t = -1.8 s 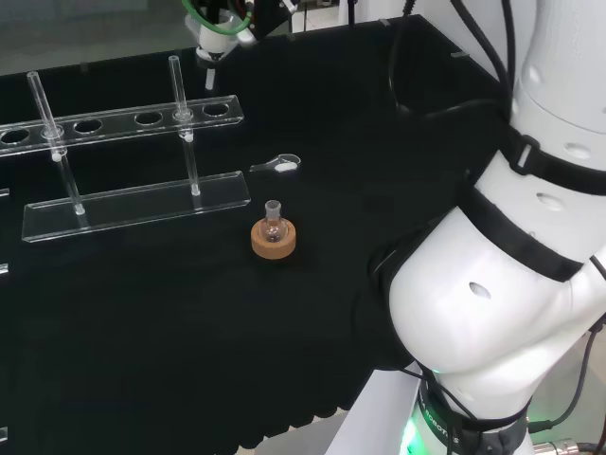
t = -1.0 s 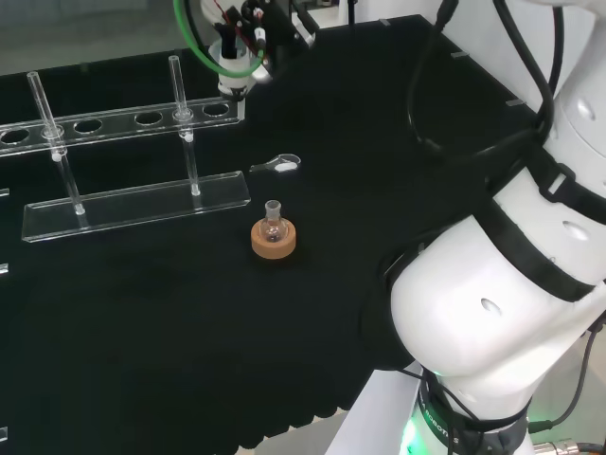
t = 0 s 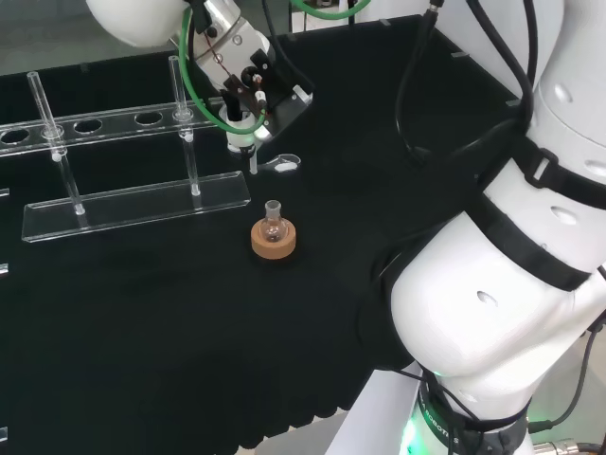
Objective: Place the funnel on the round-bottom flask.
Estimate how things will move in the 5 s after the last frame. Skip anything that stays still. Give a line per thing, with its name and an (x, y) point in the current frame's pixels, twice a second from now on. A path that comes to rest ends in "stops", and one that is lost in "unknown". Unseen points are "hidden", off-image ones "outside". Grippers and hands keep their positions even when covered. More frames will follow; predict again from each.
small translucent funnel: (251, 152) (258, 161) (265, 170) (271, 178) (262, 156) (264, 161) (269, 168) (275, 174) (272, 183) (272, 187) (272, 192)
robot's hand: (238, 126) (247, 141) (253, 147) (257, 156) (252, 133) (252, 136) (254, 161) (263, 151) (259, 159) (259, 163) (258, 168)

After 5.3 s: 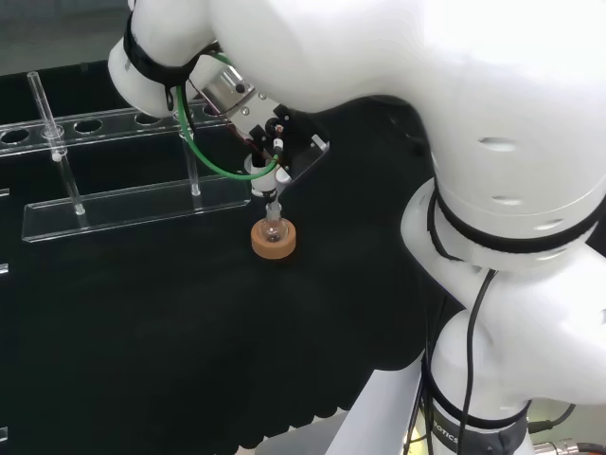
robot's hand: (261, 173) (261, 178) (261, 181) (259, 183) (259, 184) (254, 184) (256, 184) (256, 181) (258, 182) (257, 185) (249, 182)

